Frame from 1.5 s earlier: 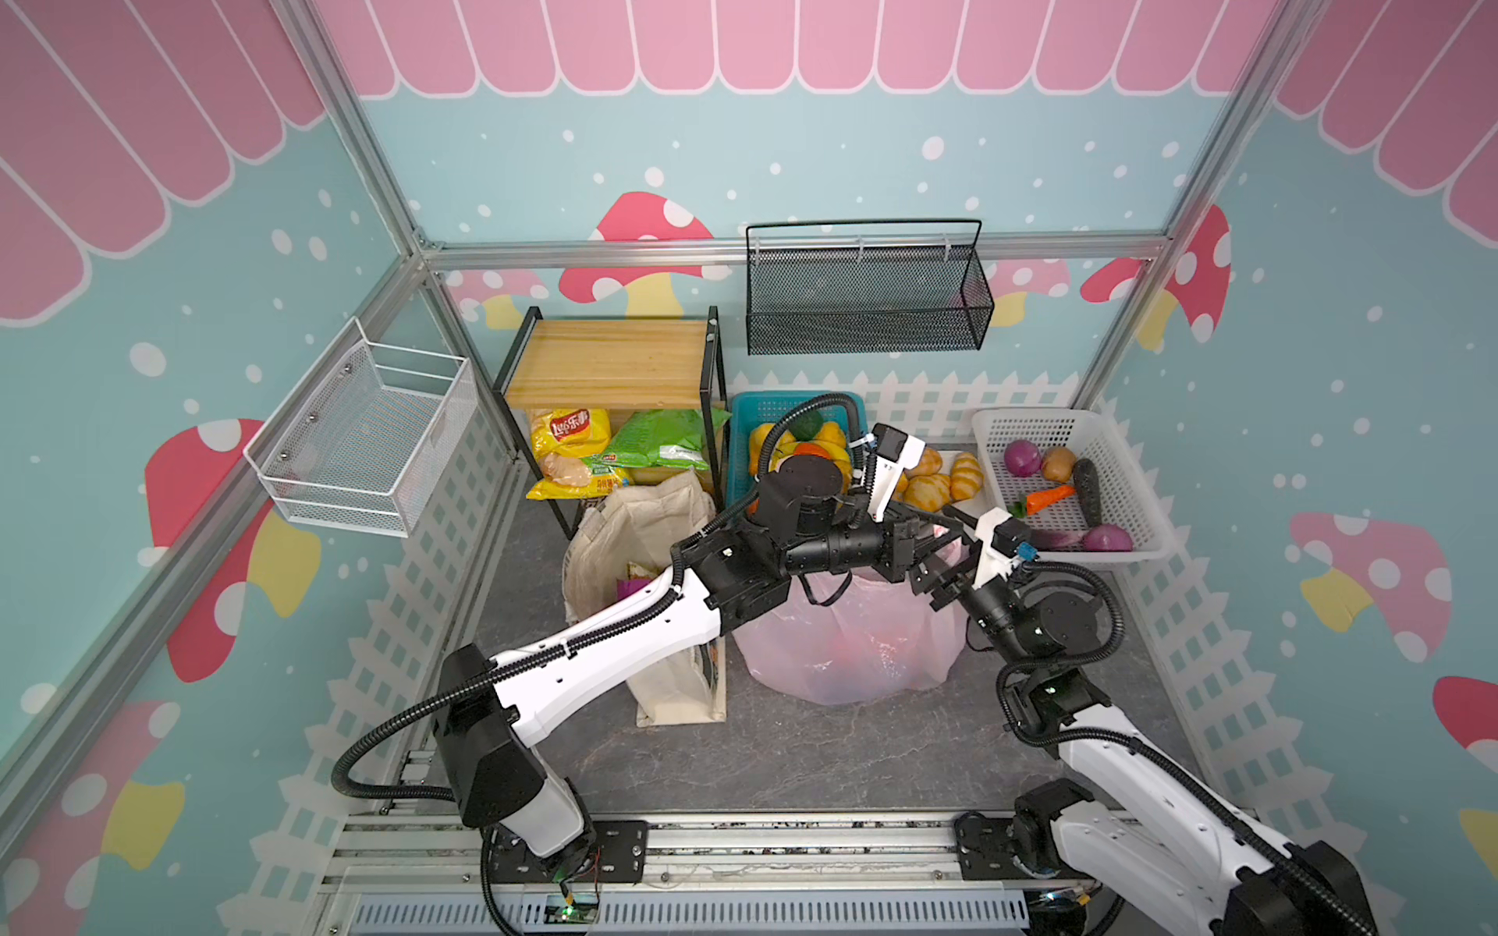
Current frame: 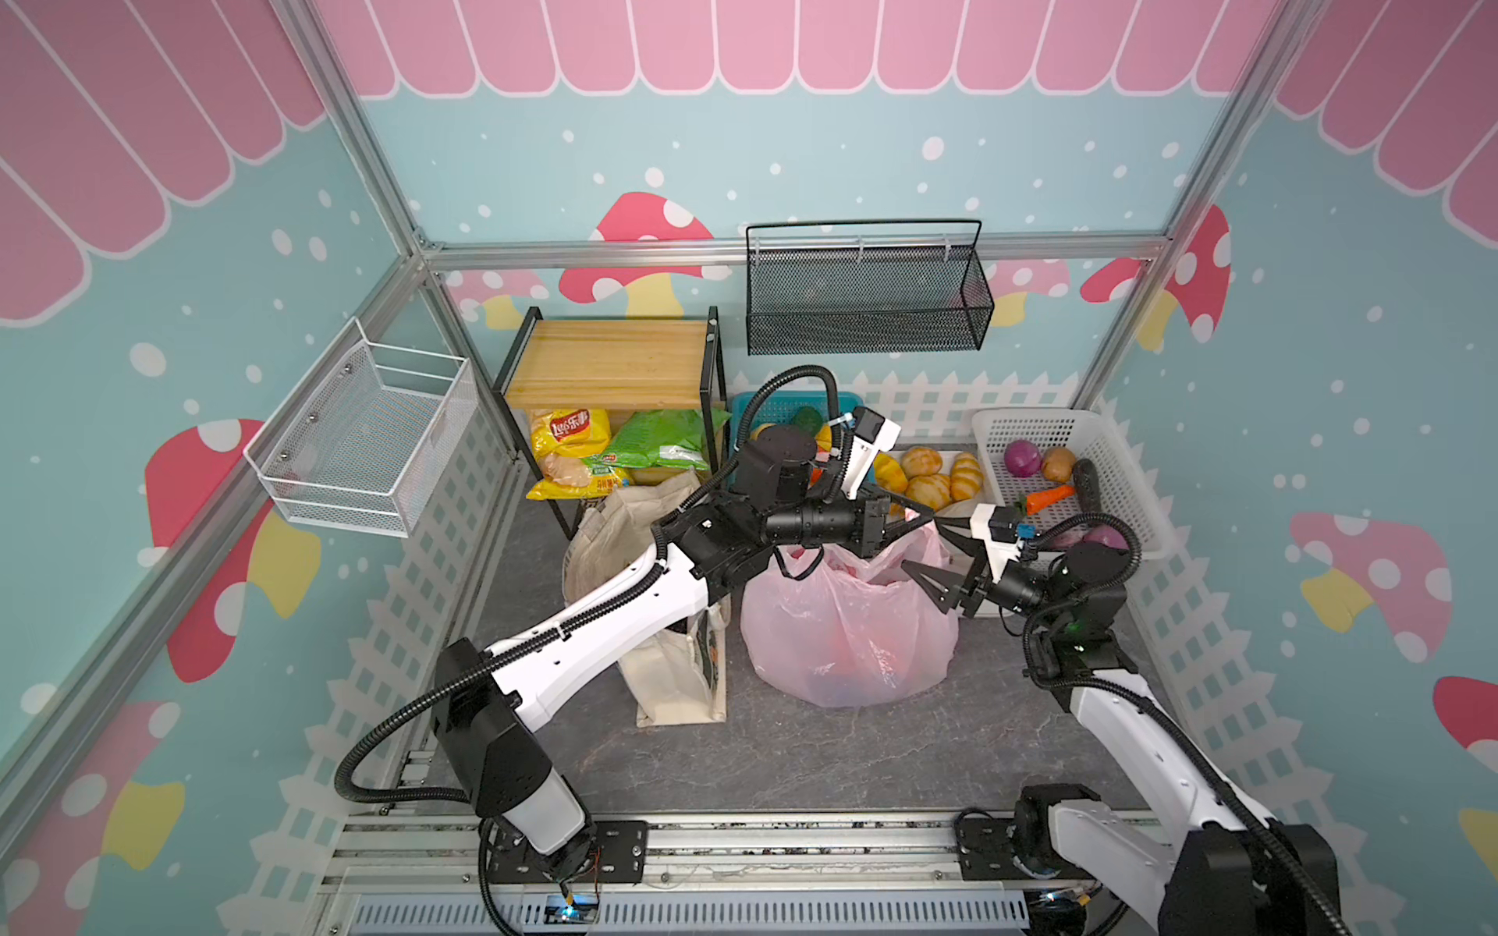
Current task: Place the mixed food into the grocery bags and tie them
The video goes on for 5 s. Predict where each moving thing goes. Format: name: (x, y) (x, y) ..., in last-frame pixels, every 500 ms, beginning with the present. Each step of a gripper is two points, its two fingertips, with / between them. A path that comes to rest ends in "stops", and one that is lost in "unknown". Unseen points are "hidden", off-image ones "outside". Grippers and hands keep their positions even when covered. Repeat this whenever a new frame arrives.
robot's left gripper: (930, 515)/(930, 515) (927, 517)/(927, 517) (789, 474)/(828, 492) (756, 493)/(807, 513) (805, 520)/(809, 523) (861, 547)/(861, 547) (883, 529)/(883, 529) (892, 532)/(892, 532) (889, 539)/(889, 539) (887, 531)/(889, 550) (896, 530)/(897, 576)
robot's right gripper: (905, 560)/(927, 525) (905, 537)/(905, 536) (923, 526)/(923, 525) (927, 527)/(927, 526) (927, 525)/(927, 525) (923, 516)/(923, 516) (912, 525)/(914, 523) stops

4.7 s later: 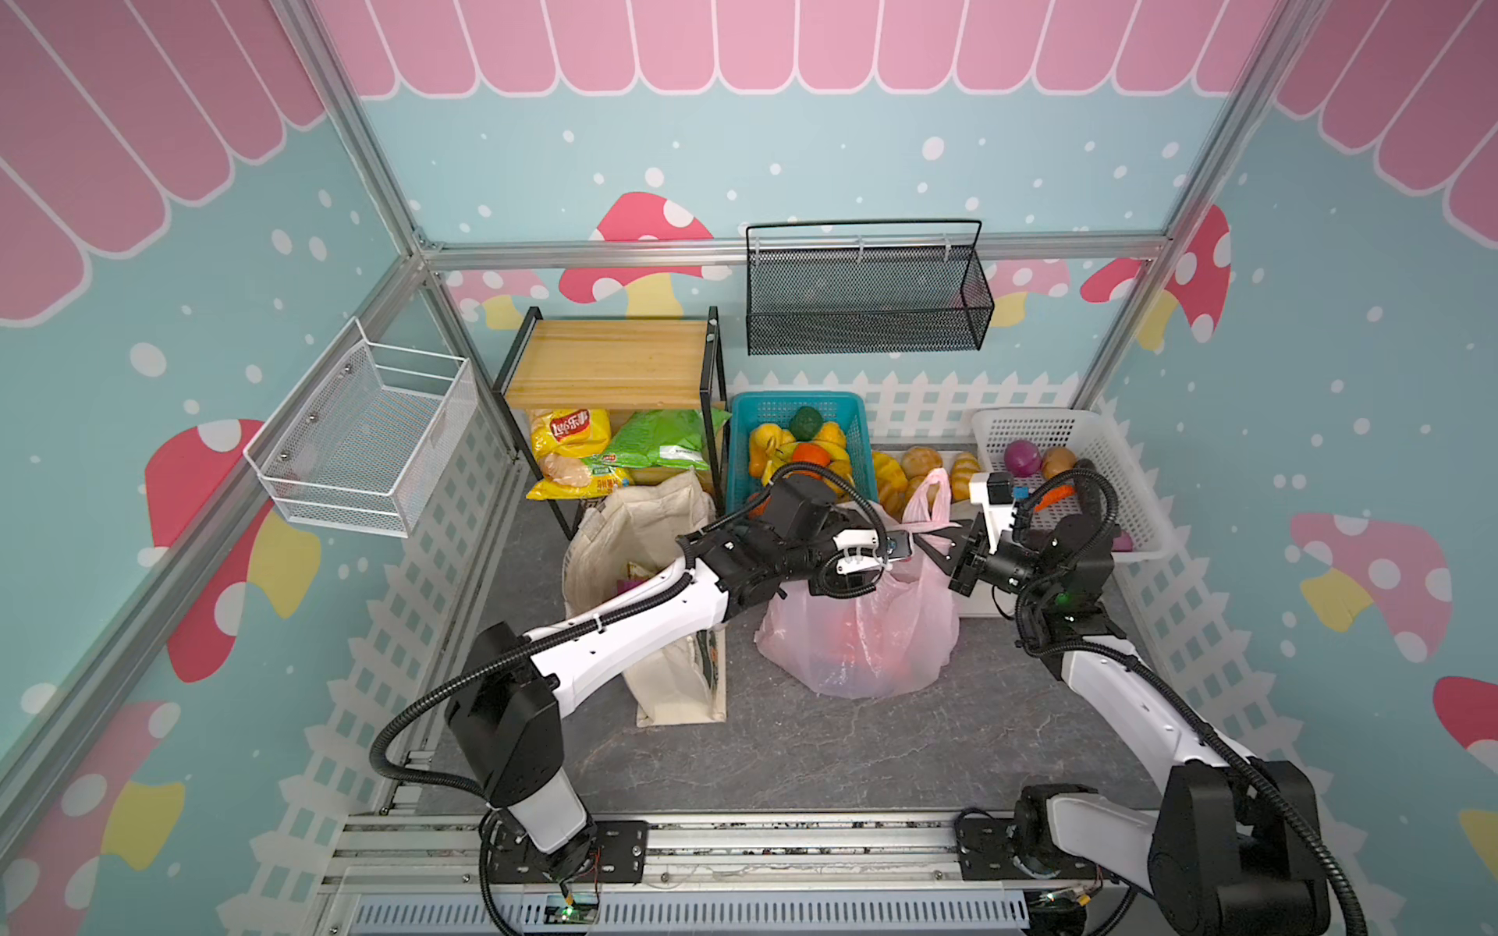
robot's left gripper: (873, 532)/(878, 570) (901, 518)/(902, 566) (934, 459)/(947, 509) (947, 492)/(947, 492) (914, 491)/(914, 491) (898, 517)/(898, 517) (909, 564)/(909, 564) (906, 559)/(906, 559) (906, 558)/(906, 558) (907, 560)/(907, 560) (898, 567)/(902, 602)

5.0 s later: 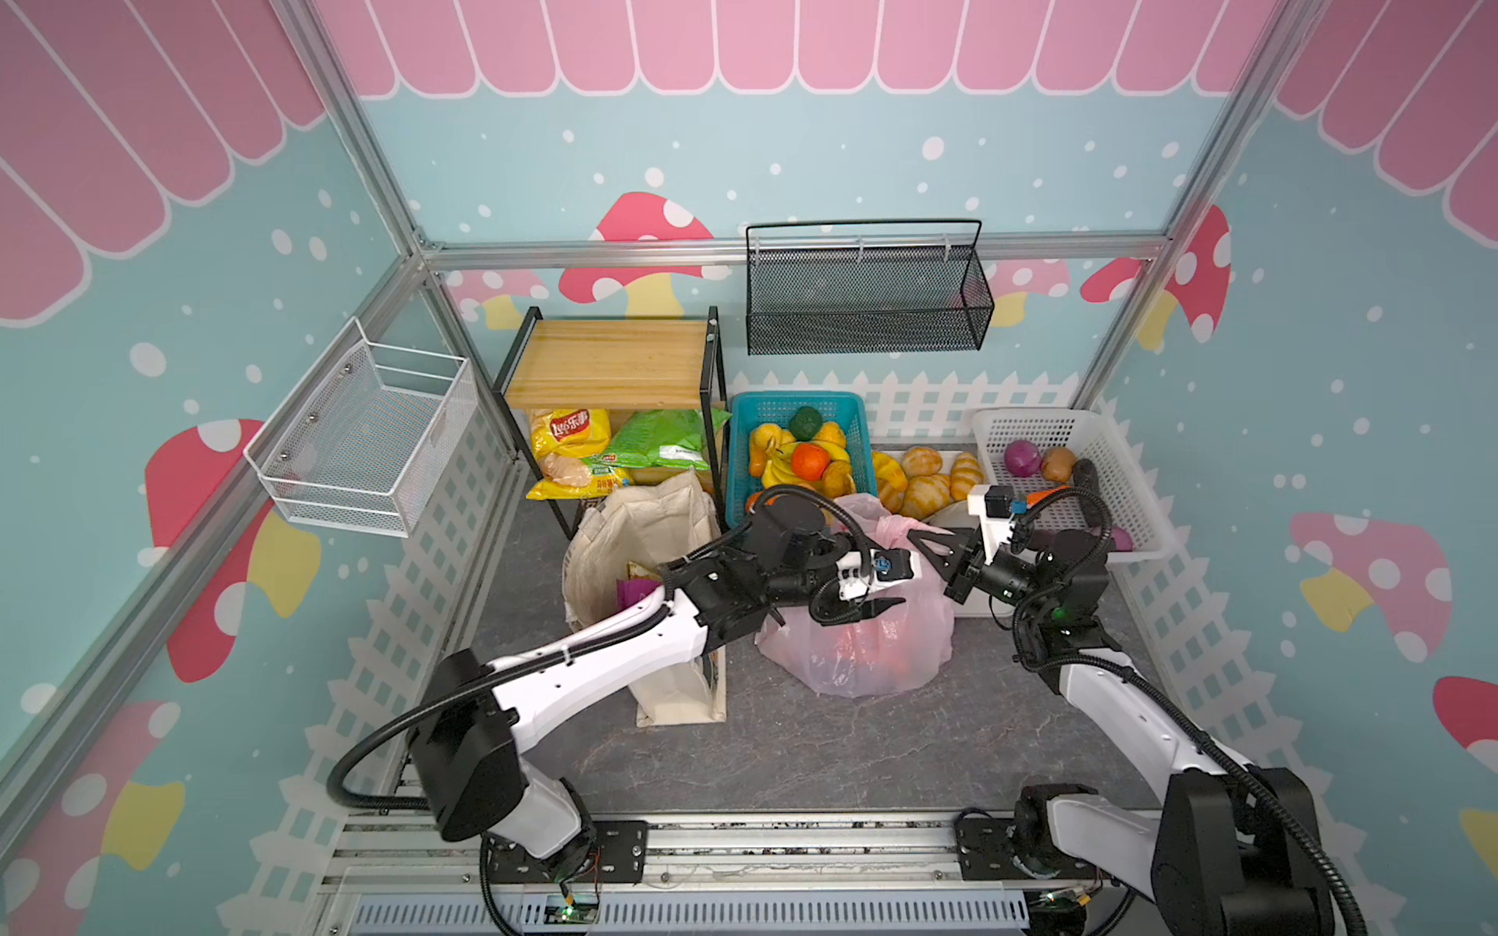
robot's left gripper: (897, 562)/(902, 599) (881, 517)/(890, 554) (886, 534)/(889, 553) (887, 545)/(887, 545) (882, 548)/(882, 548) (881, 552)/(881, 552) (877, 549)/(877, 550) (866, 537)/(867, 543) (867, 534)/(867, 534) (873, 553)/(881, 569) (856, 497)/(867, 524)
robot's right gripper: (913, 532)/(913, 532) (912, 537)/(912, 537) (912, 539)/(912, 538) (913, 539)/(917, 533) (907, 561)/(925, 535) (891, 560)/(908, 531) (899, 540)/(899, 539) stops

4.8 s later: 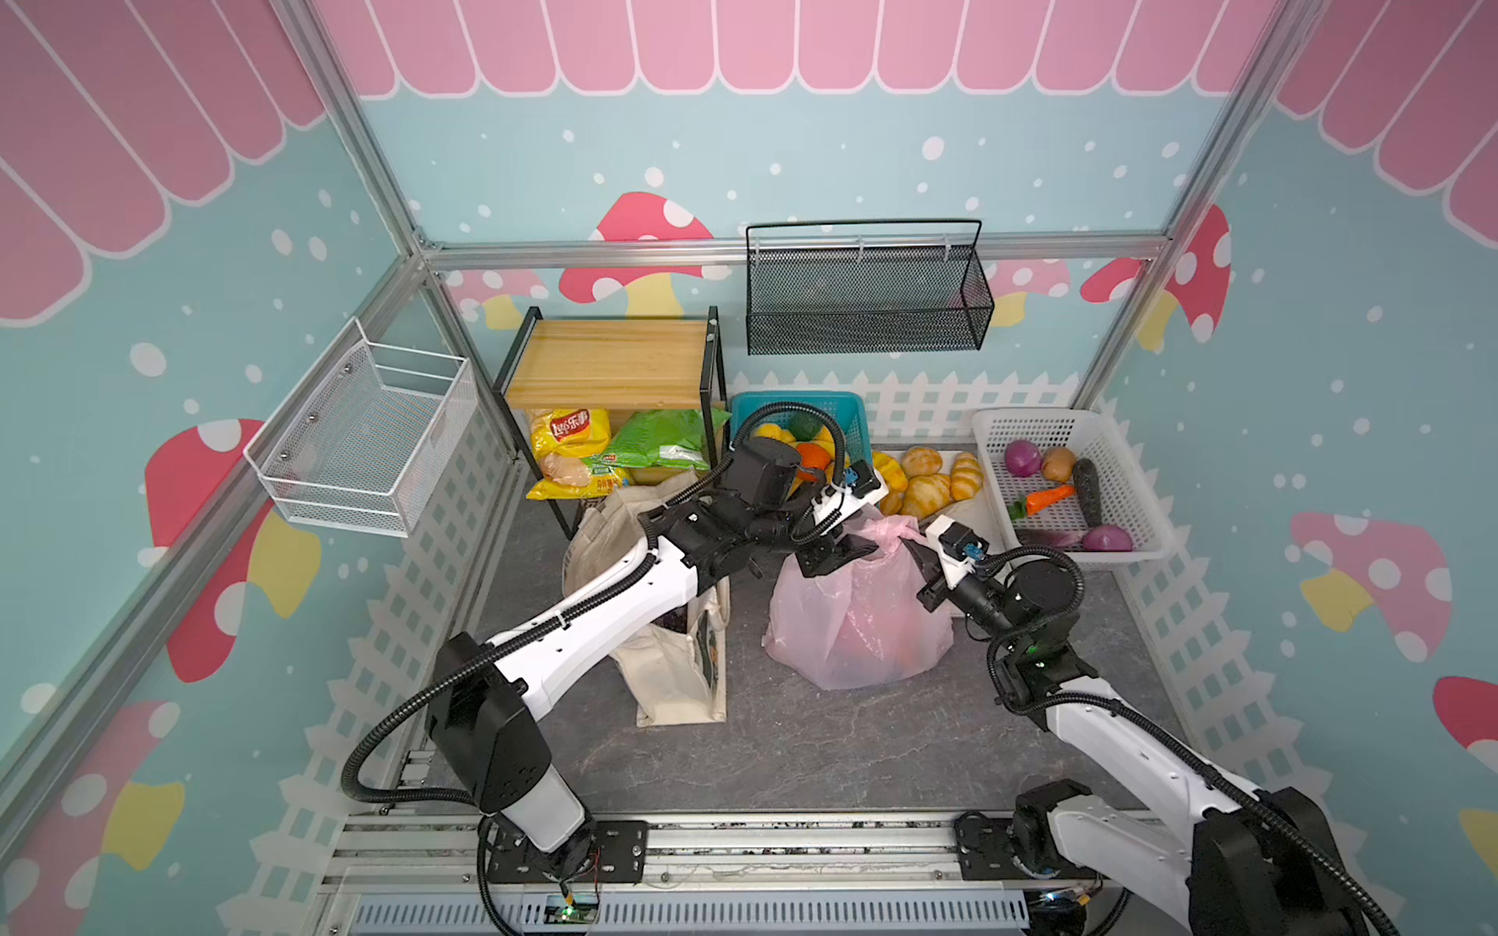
robot's left gripper: (862, 518)/(875, 548) (856, 493)/(858, 499) (874, 543)/(874, 546) (879, 548)/(877, 567) (895, 542)/(894, 571) (898, 545)/(900, 575) (898, 535)/(901, 566) (895, 540)/(897, 552) (892, 545)/(892, 545) (885, 545)/(885, 545) (882, 538)/(882, 538)
robot's right gripper: (902, 529)/(902, 529) (900, 531)/(900, 531) (898, 532)/(899, 532) (896, 533)/(897, 533) (896, 532)/(897, 532) (897, 532)/(897, 532) (897, 531)/(897, 531) (897, 531)/(898, 531) (897, 531)/(898, 531) (900, 532)/(903, 529) (911, 547)/(935, 533)

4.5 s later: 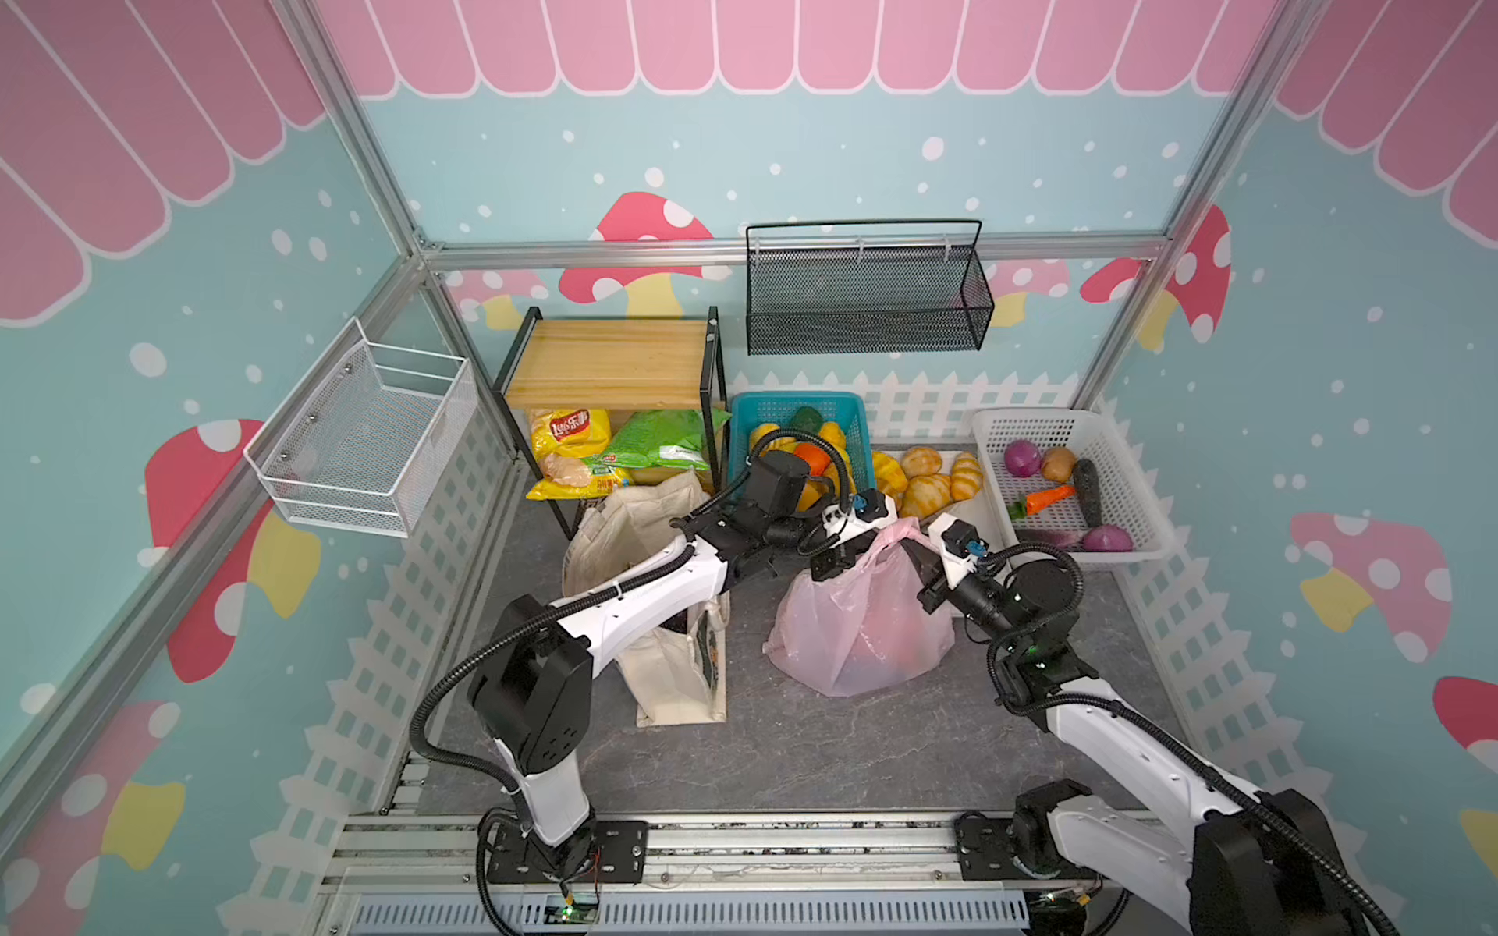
robot's right gripper: (900, 532)/(903, 529) (911, 547)/(935, 533) (925, 560)/(938, 553) (919, 561)/(928, 556) (928, 578)/(942, 571) (914, 576)/(923, 572) (927, 558)/(941, 555) (931, 552)/(947, 548) (927, 539)/(940, 535) (934, 528)/(938, 527) (938, 531)/(938, 530)

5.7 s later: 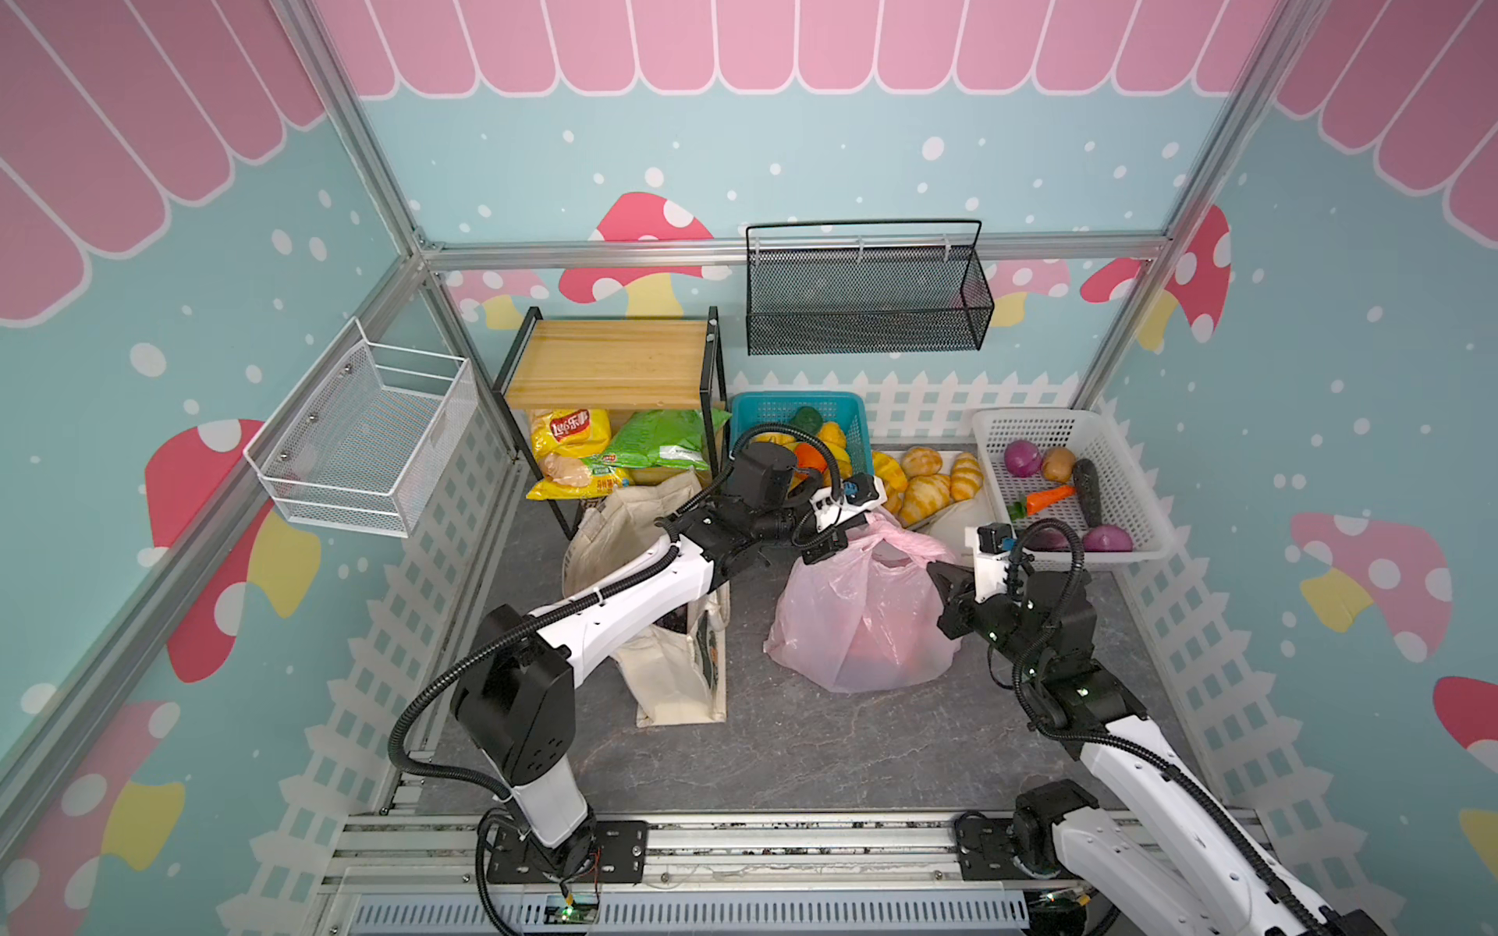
robot's left gripper: (870, 518)/(870, 518) (862, 507)/(862, 507) (848, 515)/(848, 515) (822, 500)/(822, 500) (795, 499)/(795, 499) (783, 510)/(783, 510) (772, 525)/(772, 525) (769, 515)/(774, 520) (780, 473)/(811, 493) (753, 491)/(793, 504) (658, 525)/(702, 530)
robot's right gripper: (933, 565)/(933, 565) (941, 580)/(941, 579) (947, 589)/(947, 589) (949, 595)/(950, 595) (960, 591)/(961, 591) (978, 606)/(978, 606) (993, 632)/(993, 632) (995, 616)/(1003, 620) (894, 573)/(930, 555) (867, 560)/(906, 541) (822, 586)/(859, 562)

